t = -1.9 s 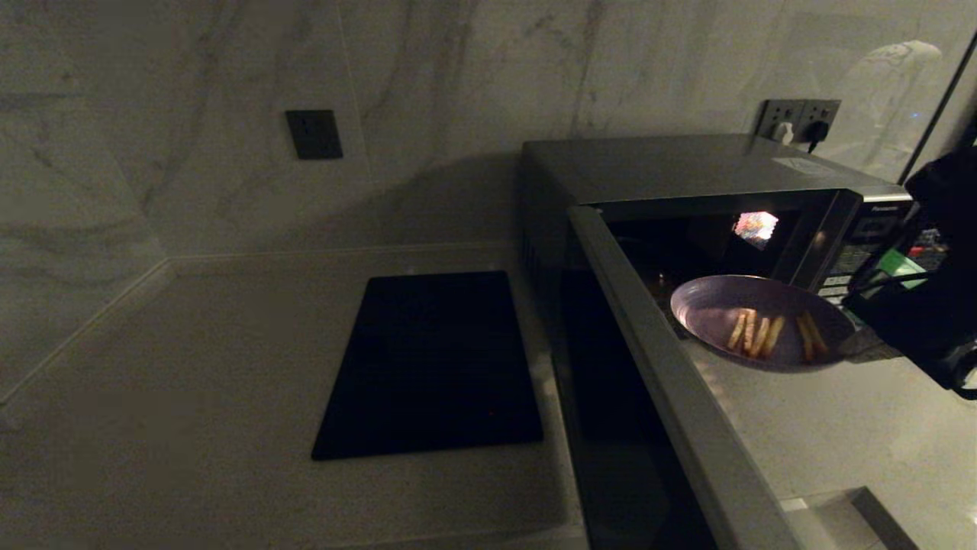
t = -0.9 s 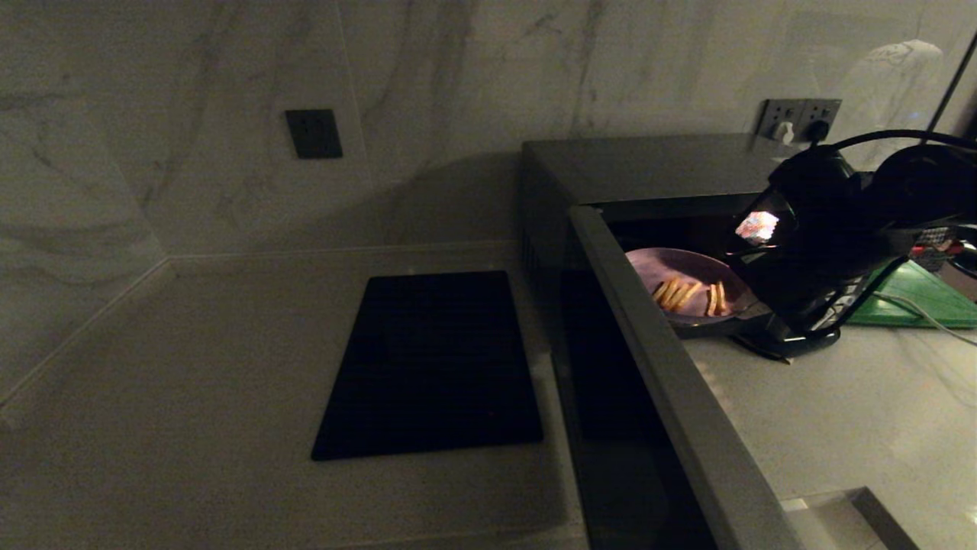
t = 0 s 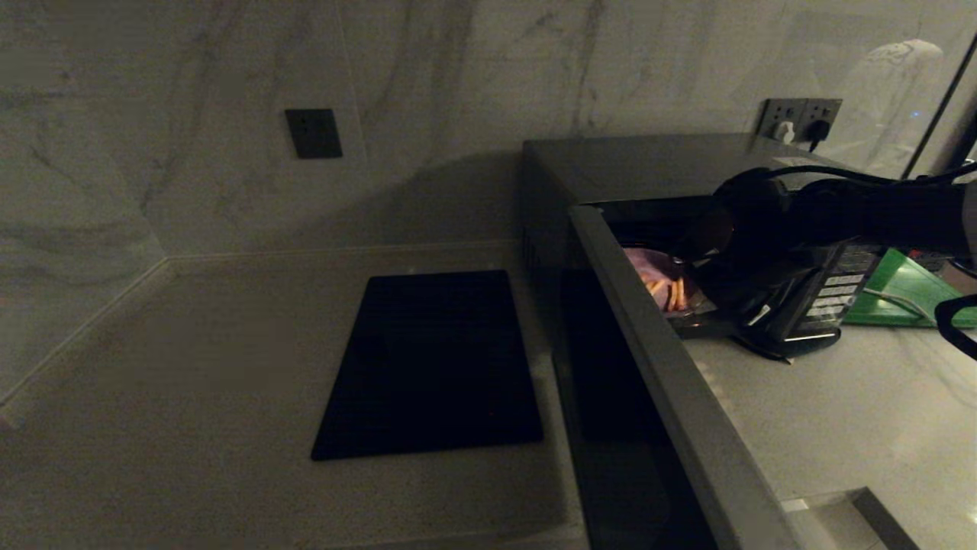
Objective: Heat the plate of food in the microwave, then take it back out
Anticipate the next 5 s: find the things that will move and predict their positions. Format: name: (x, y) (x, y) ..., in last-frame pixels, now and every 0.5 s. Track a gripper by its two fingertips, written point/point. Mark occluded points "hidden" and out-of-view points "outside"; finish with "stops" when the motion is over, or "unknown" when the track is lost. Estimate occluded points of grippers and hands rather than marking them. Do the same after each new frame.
right gripper: (688, 299)/(693, 309) (686, 298)/(690, 307) (680, 288)/(688, 309) (665, 267)/(687, 320) (664, 267)/(689, 322) (671, 265)/(698, 320) (695, 264)/(729, 316) (714, 270)/(757, 319) outside outside outside

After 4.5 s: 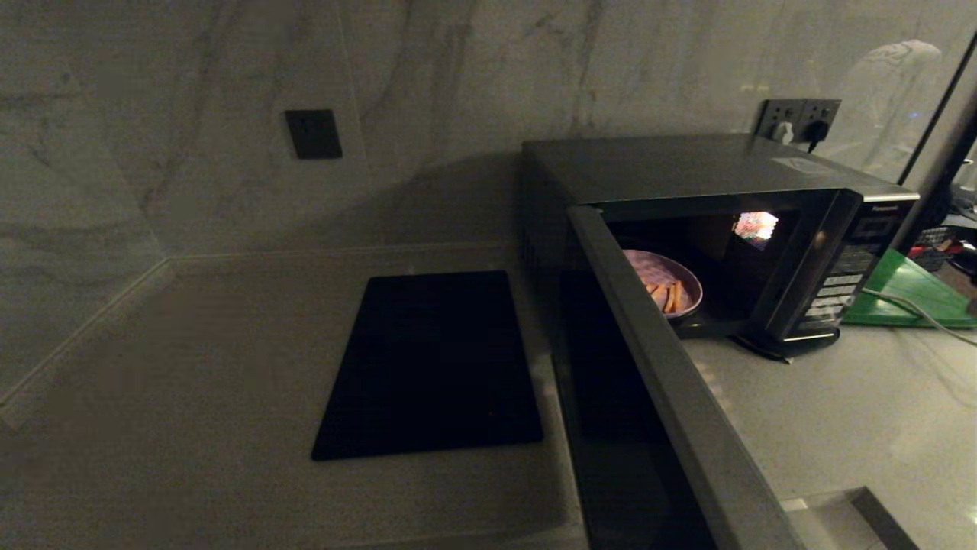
black glass microwave door: (650, 423) (650, 423) (650, 423) (650, 423) (650, 423) (650, 423) (655, 422) (675, 418) (696, 408) (713, 397) (728, 380)
right gripper: outside outside outside (748, 276)/(750, 291) (664, 348)/(669, 368) (648, 403)/(654, 423) (648, 427)/(655, 446) (648, 429)/(655, 447) (680, 401)/(687, 417) (715, 382)/(721, 397) (754, 354)/(759, 368)

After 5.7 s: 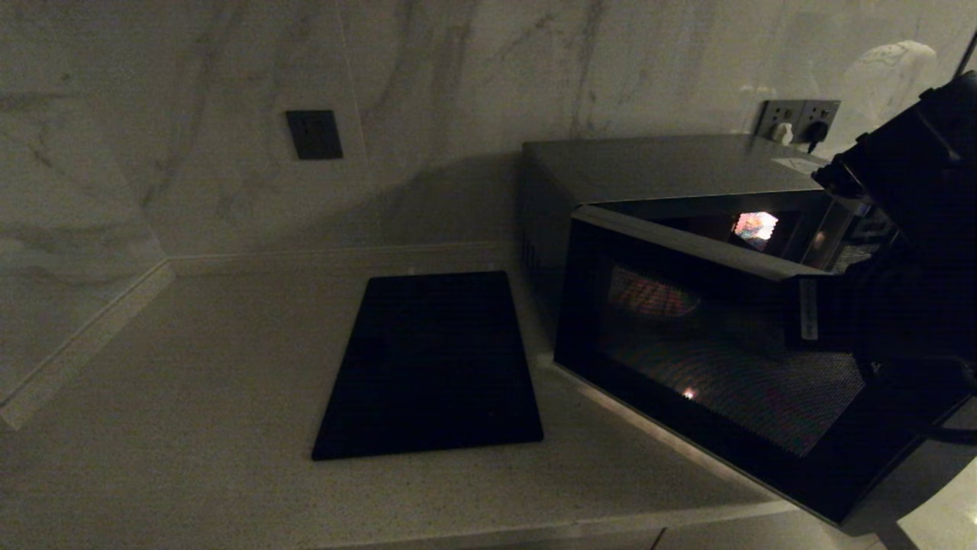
black glass microwave door: (740, 354) (740, 333) (735, 317) (728, 302) (718, 291) (709, 285) stops
right gripper: (786, 312)/(789, 324) (795, 283)/(798, 295) (787, 261)/(790, 273) (776, 242)/(779, 253) (755, 231)/(758, 242) (739, 227)/(742, 237) (734, 221)/(737, 232) (728, 216)/(731, 227) (763, 209)/(767, 219) outside outside

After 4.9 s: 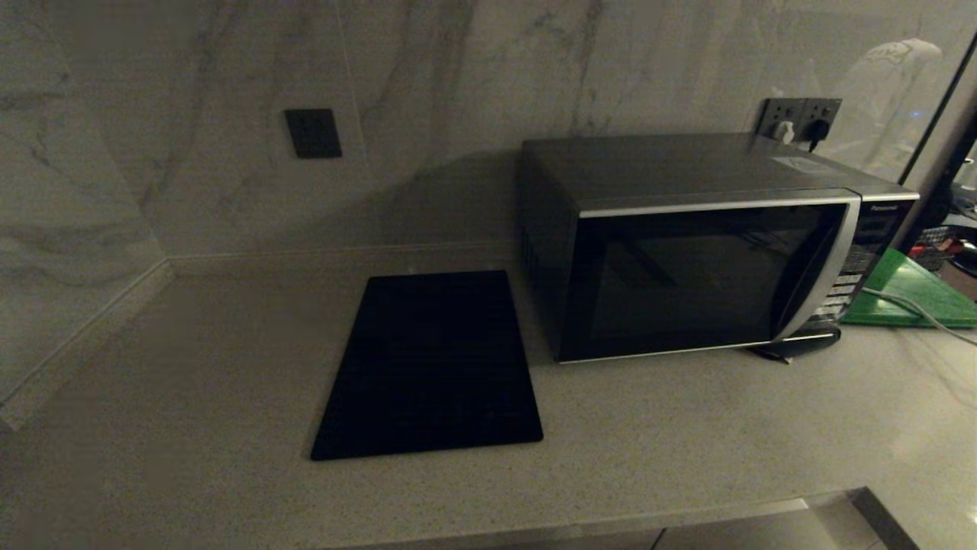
right gripper: outside outside (887, 298)/(888, 306) (859, 316)/(862, 323) (840, 326)/(843, 333) (834, 325)/(837, 331) (828, 324)/(831, 330) (823, 323)/(826, 329) (848, 317)/(851, 323) outside outside

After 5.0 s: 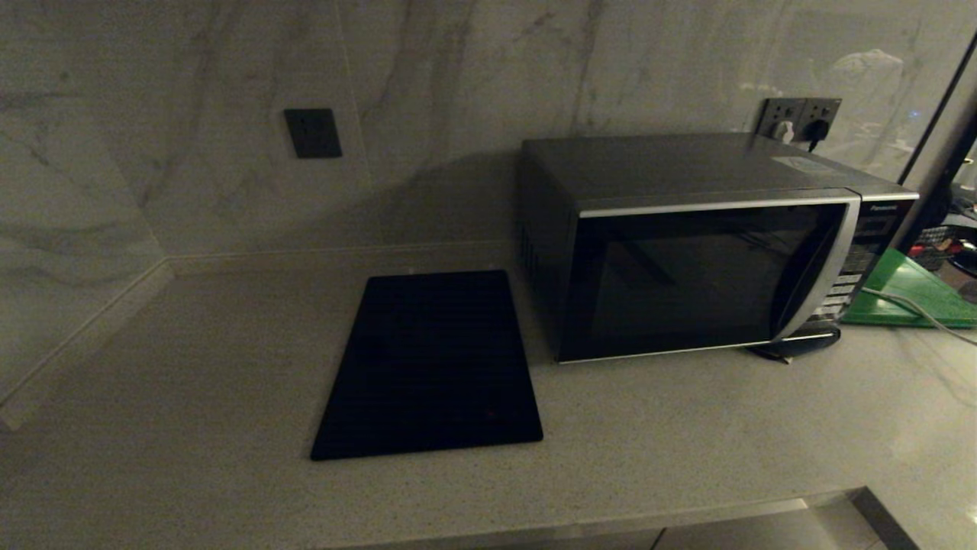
right gripper: outside outside (800, 217)/(803, 228) (707, 228)/(711, 239) (628, 235)/(631, 245) (604, 233)/(607, 244) (590, 238)/(593, 248) (593, 235)/(596, 246) (595, 234)/(598, 244) outside outside

